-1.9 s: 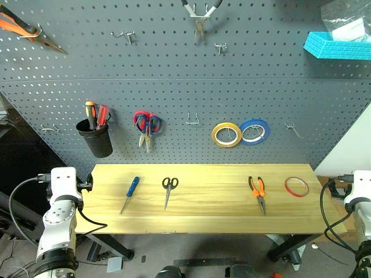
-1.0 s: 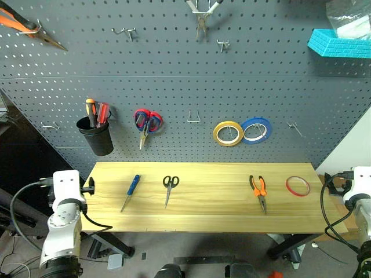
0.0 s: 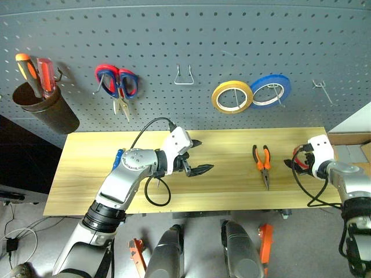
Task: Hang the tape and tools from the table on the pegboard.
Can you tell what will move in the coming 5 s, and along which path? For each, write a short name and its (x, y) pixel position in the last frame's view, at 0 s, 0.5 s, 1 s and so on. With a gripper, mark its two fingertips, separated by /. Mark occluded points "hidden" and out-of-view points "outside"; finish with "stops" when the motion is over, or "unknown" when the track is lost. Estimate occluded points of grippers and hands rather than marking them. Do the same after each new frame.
red tape roll: (305, 158) (307, 157) (309, 158) (328, 147) (343, 105) (325, 96) (314, 91) (313, 89) (312, 87) (310, 86) (308, 86)
orange-handled pliers: (263, 164) (265, 163) (268, 164) (264, 160) (263, 160) (263, 159) (261, 159) (259, 158) (257, 157) (245, 146) (231, 132)
small black scissors: (161, 162) (162, 159) (164, 159) (160, 159) (159, 160) (159, 160) (157, 160) (157, 160) (155, 160) stops
blue screwdriver: (115, 168) (116, 164) (119, 161) (114, 163) (114, 164) (113, 164) hidden hidden (108, 167) stops
left gripper: (202, 143)/(214, 166) (208, 146)/(218, 170) (215, 148)/(224, 174) (231, 146)/(238, 178) (239, 143)/(245, 176) (237, 140)/(243, 172) (199, 151)/(203, 179) (190, 154)/(194, 181) (192, 155)/(196, 181) (184, 150)/(192, 174) (173, 144)/(186, 165)
right gripper: (284, 161)/(306, 153) (291, 161)/(307, 155) (298, 162)/(305, 160) (310, 157)/(316, 155) (321, 115)/(328, 114) (307, 108)/(318, 105) (266, 146)/(287, 144) (251, 159)/(271, 157) (247, 156)/(264, 155) (234, 145)/(253, 141) (218, 132)/(240, 126)

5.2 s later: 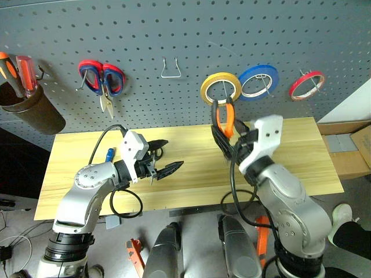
red tape roll: (307, 86) (305, 88) (309, 90) (309, 90) (307, 90) (306, 90) (303, 89) (305, 89) (303, 90) stops
orange-handled pliers: (225, 126) (194, 65) (165, 31) (165, 39) (174, 58) (187, 65) (195, 74) (196, 74) (195, 75) stops
left gripper: (169, 141)/(184, 162) (158, 131)/(177, 148) (150, 124)/(171, 141) (152, 123)/(173, 140) (155, 123)/(176, 141) (155, 132)/(175, 147) (151, 149)/(171, 161) (137, 170)/(159, 176) (143, 164)/(161, 166) (152, 163)/(158, 164) (147, 167)/(151, 167)
right gripper: (212, 126)/(235, 119) (178, 70)/(206, 59) (147, 33)/(177, 17) (148, 38)/(179, 20) (157, 54)/(191, 33) (181, 68)/(215, 50) (196, 99)/(225, 83) (181, 141)/(204, 125) (179, 155)/(199, 137) (179, 161)/(198, 143) (182, 161)/(201, 142)

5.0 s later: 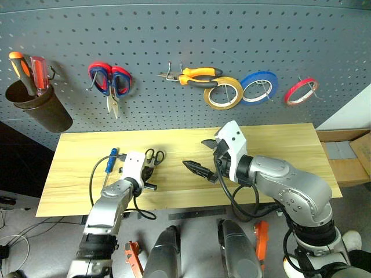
red tape roll: (301, 92) (303, 93) (304, 95) (305, 99) (304, 99) (303, 98) (302, 98) (300, 95) (299, 93) (300, 95) (300, 103)
orange-handled pliers: (194, 77) (196, 78) (198, 80) (202, 82) (201, 82) (200, 82) (199, 81) (195, 80) (192, 78) (194, 81) (201, 85)
small black scissors: (152, 163) (127, 132) (111, 114) (106, 103) (112, 102) (114, 100) (113, 96) (108, 95) (103, 94) (107, 95) (117, 97)
blue screwdriver: (109, 168) hidden (112, 168) (114, 170) (113, 170) (113, 170) (112, 170) (110, 170) (102, 165) (78, 136) (40, 82)
left gripper: (147, 167)/(151, 167) (124, 137)/(130, 138) (109, 122)/(116, 123) (104, 111)/(111, 112) (108, 112)/(119, 114) (105, 132)/(125, 134) (100, 158)/(123, 159) (105, 160)/(117, 161) (100, 156)/(107, 156) (71, 128)/(80, 126) (28, 72)/(42, 69)
right gripper: (182, 161)/(201, 142) (182, 159)/(198, 133) (185, 154)/(200, 127) (185, 152)/(200, 124) (184, 151)/(199, 124) (180, 156)/(196, 129) (169, 164)/(187, 139) (156, 167)/(177, 142) (156, 165)/(175, 141) (156, 156)/(173, 130) (153, 142)/(168, 110)

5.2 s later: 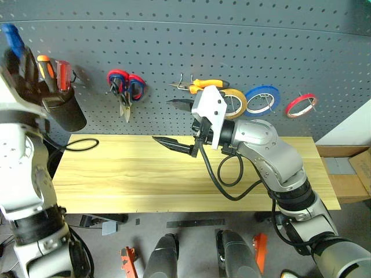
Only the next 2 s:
red tape roll: (301, 105) (296, 105) (293, 106) (285, 109) (277, 118)
orange-handled pliers: (203, 87) (200, 89) (198, 90) (194, 96) (191, 106)
small black scissors: (121, 98) (118, 99) (117, 101) (119, 106) (124, 118)
blue screwdriver: (25, 60) (26, 72) (41, 95) (51, 106) (64, 115)
left gripper: (10, 49)/(27, 46) (3, 46)/(26, 44) (2, 54)/(33, 53) (74, 72)/(106, 77) (123, 126)/(151, 131)
right gripper: (152, 137)/(166, 102) (152, 136)/(166, 102) (152, 137)/(167, 102) (182, 133)/(198, 103) (220, 145)/(241, 127)

